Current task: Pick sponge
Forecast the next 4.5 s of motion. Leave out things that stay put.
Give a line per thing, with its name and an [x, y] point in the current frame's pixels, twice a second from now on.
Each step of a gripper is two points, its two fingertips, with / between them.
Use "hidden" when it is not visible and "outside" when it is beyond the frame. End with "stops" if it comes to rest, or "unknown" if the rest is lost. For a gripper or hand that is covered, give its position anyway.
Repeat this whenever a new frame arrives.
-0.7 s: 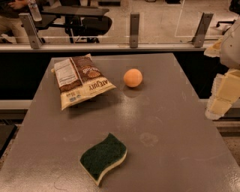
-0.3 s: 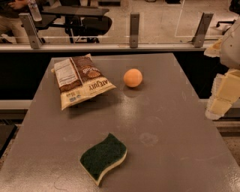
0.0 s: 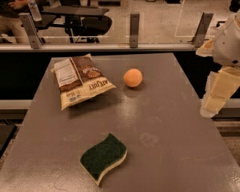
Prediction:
green and yellow sponge: [104, 159] [104, 159] [104, 159] [104, 159] [104, 159] [104, 159] [103, 159] [104, 156] [107, 138] [108, 120]
robot gripper: [196, 53]/[206, 115] [169, 58]/[186, 122] [142, 75]/[166, 140] [115, 96]/[146, 164] [101, 111]/[136, 178] [95, 123]/[128, 182] [96, 136]/[119, 175] [100, 139]/[115, 165] [104, 121]/[120, 148] [106, 102]/[124, 130]

